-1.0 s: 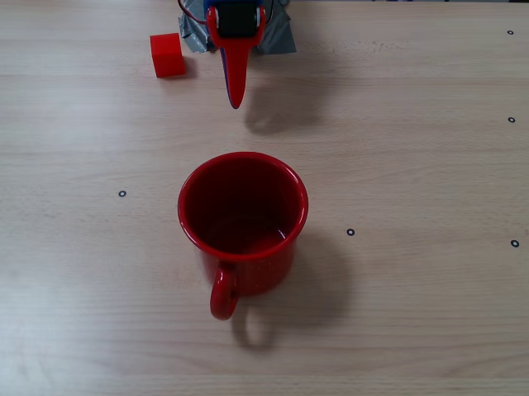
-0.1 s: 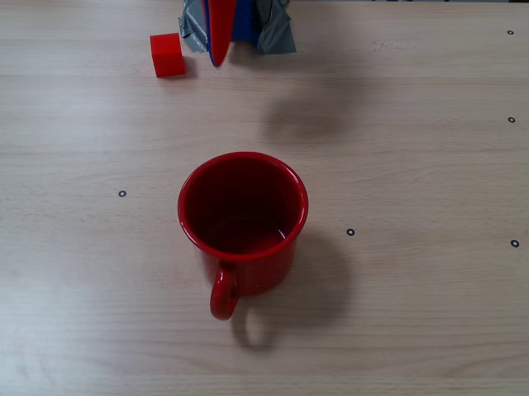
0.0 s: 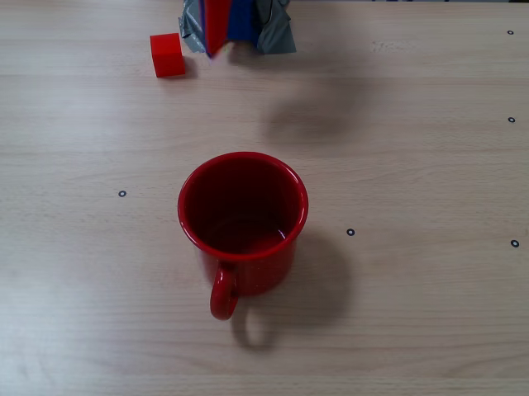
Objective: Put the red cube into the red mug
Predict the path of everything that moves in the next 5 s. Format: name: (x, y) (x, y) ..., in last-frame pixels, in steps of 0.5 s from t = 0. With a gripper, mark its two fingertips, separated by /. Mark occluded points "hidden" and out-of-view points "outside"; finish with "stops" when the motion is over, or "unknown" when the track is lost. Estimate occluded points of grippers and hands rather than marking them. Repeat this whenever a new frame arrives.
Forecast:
red cube: (168, 55) (168, 55) (168, 55) (168, 55) (168, 55) (168, 55) (168, 55) (168, 55) (167, 55) (163, 53) (157, 48)
red and blue gripper: (212, 56)/(210, 56) (176, 18)/(174, 18) outside outside (157, 13)/(158, 0) (157, 54)/(158, 17) (161, 80)/(160, 31) (166, 95)/(163, 43) (170, 90)/(165, 48) (168, 76)/(163, 47) (163, 72)/(157, 42)

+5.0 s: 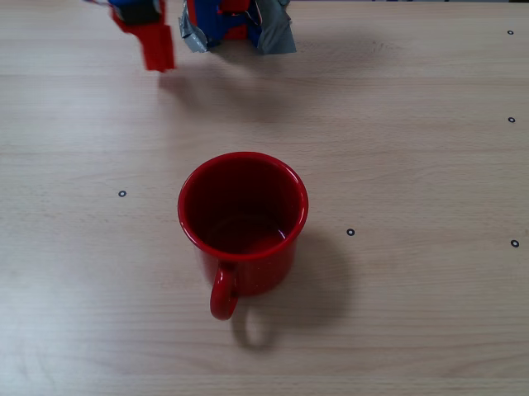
red cube: (157, 48) (113, 12) (92, 0) (156, 34) (220, 124) (254, 187) (252, 213) (237, 232) stops
red and blue gripper: (163, 72)/(157, 42) (114, 34)/(115, 7) outside (168, 69)/(170, 40) (222, 153)/(220, 120) (258, 218)/(254, 183) (259, 241)/(253, 194) (256, 253)/(245, 197) (221, 187)/(221, 182) (198, 59)/(198, 62) (211, 78)/(211, 80)

